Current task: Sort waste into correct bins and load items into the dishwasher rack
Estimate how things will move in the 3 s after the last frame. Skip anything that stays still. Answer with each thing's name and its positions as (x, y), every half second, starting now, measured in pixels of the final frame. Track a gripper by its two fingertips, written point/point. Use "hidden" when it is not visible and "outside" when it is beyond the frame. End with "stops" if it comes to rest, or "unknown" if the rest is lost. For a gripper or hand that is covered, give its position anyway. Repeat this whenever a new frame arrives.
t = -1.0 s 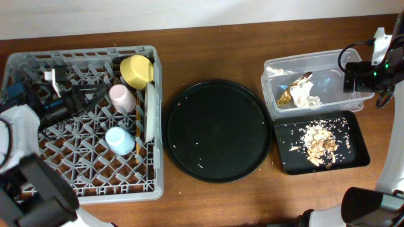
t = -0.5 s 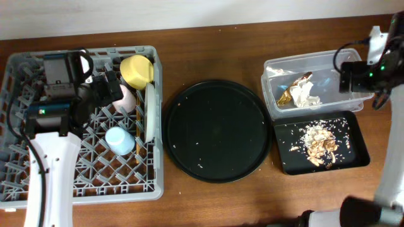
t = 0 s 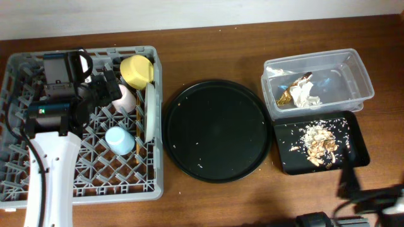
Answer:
robot's left gripper: (76, 92)/(112, 82) (76, 92)/(112, 82) (76, 92)/(112, 82) (61, 139)/(102, 126) (77, 186)/(109, 169) (82, 156)/(113, 144) (86, 154)/(118, 144)
robot's right gripper: (344, 148)/outside (280, 131)/(313, 124) (274, 137)/(305, 132) stops

